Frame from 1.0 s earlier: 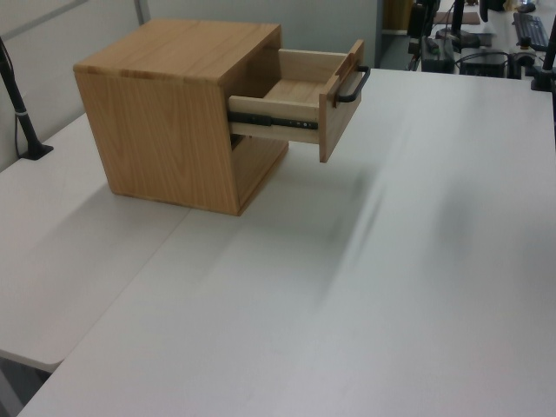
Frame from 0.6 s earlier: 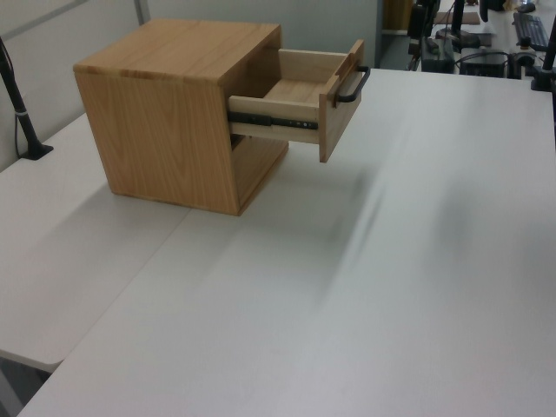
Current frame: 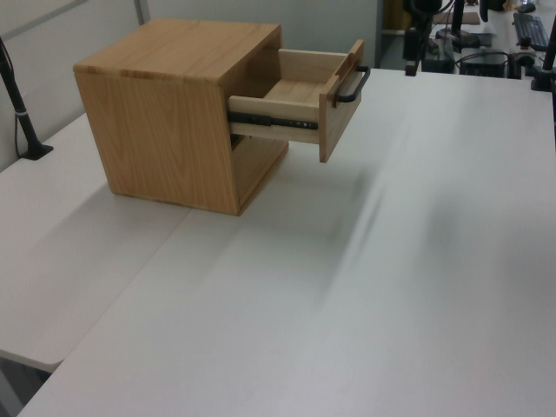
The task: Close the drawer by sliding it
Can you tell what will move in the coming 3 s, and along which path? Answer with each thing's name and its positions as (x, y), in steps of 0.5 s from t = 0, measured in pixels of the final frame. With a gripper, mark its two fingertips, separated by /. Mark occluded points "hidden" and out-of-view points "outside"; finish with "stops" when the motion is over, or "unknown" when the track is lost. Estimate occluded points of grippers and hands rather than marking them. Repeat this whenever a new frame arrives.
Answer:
wooden drawer with black handle: (302, 97) (298, 97) (271, 94) (236, 90) (230, 90) stops
gripper: (421, 59)/(412, 75) (364, 98)/(364, 99) (329, 95)/(329, 95) (282, 91)/(282, 91) (267, 94)/(267, 94) (302, 80)/(302, 80) (390, 66)/(390, 66)

